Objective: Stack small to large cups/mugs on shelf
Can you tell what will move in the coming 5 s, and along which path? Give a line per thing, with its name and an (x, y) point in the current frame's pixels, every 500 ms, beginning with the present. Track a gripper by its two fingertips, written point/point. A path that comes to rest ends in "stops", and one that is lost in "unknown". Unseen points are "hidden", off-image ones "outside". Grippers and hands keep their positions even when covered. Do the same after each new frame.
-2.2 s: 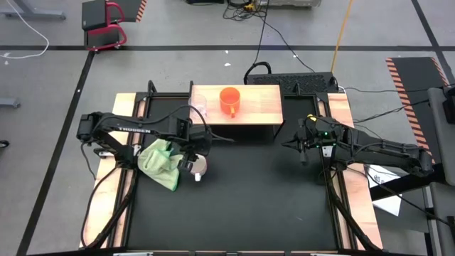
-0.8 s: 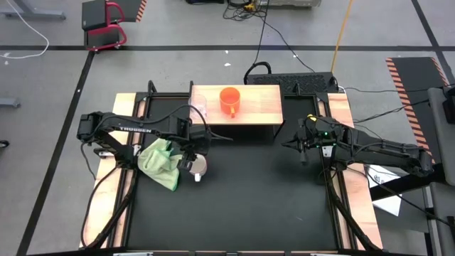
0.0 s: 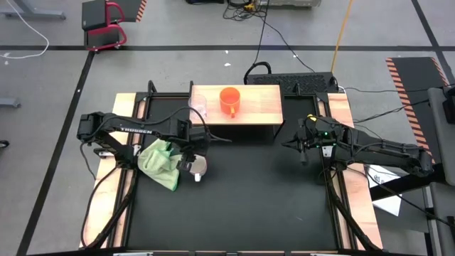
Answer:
white patterned mug: (198, 166) (198, 166) (198, 166) (197, 167) (195, 168) (195, 168) (193, 166) (192, 163) (193, 160) (193, 157) (192, 153)
left gripper: (195, 161)/(196, 156) (195, 161)/(196, 156) (195, 161)/(196, 156) (195, 160)/(196, 157) (196, 159)/(196, 158) (196, 159)/(196, 158) (194, 158)/(195, 157) (193, 156)/(194, 154) (193, 153)/(194, 152) (193, 149)/(194, 148) (192, 144)/(193, 142)

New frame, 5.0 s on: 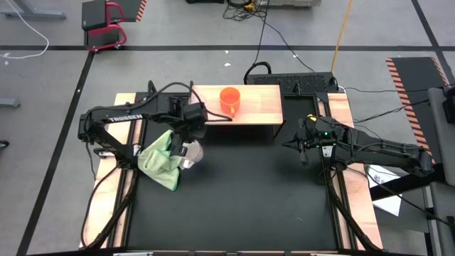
white patterned mug: (192, 153) (194, 150) (195, 149) (195, 142) (200, 137) (210, 133) (220, 126) (230, 119) (235, 117) (236, 116) (230, 119)
left gripper: (192, 144)/(193, 142) (193, 140)/(194, 139) (194, 139)/(195, 137) (193, 131)/(194, 130) (197, 126)/(198, 124) (207, 123)/(207, 122) (216, 117)/(217, 115) (226, 110)/(227, 109) (231, 107)/(231, 106) (231, 106)/(232, 104) (226, 107)/(227, 106)

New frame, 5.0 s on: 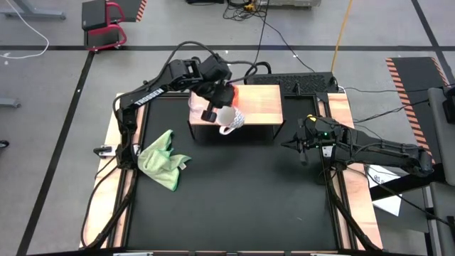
white patterned mug: (230, 119) (227, 140) (227, 156) (228, 160) (229, 161) (231, 162) stops
left gripper: (226, 107)/(227, 106) (225, 129)/(226, 128) (227, 145)/(228, 144) (229, 151)/(229, 150) (230, 154)/(231, 152) (232, 155)/(233, 153) (233, 156)/(234, 155) stops

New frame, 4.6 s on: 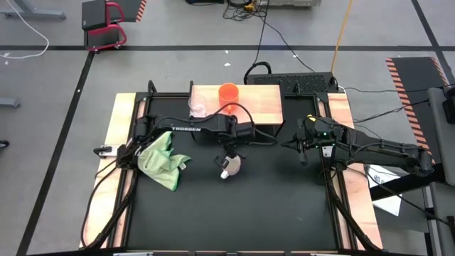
left gripper: (232, 159)/(233, 157) (233, 160)/(234, 157) (233, 160)/(234, 158) (233, 161)/(235, 158) (231, 162)/(235, 155) (229, 162)/(233, 153) (213, 152)/(218, 144) (202, 147)/(207, 139) (193, 139)/(196, 133) (189, 127)/(191, 122) (185, 131)/(186, 128)

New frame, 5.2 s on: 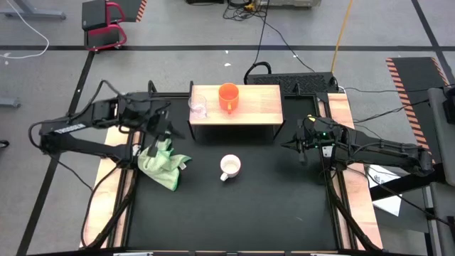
left gripper: (183, 138)/(184, 135) (191, 151)/(191, 149) (194, 152)/(194, 150) (185, 153)/(185, 151) (183, 158)/(183, 156) (184, 157)/(184, 156) (184, 157)/(184, 156) (184, 159)/(184, 157) stops
right gripper: (281, 146)/(281, 144) (281, 146)/(281, 144) (281, 146)/(281, 144) (281, 146)/(281, 144) (281, 146)/(281, 144) (281, 146)/(281, 144) (274, 148)/(274, 147) (261, 154)/(261, 152) (249, 158)/(248, 157) (240, 156)/(240, 154) (232, 156)/(231, 155)

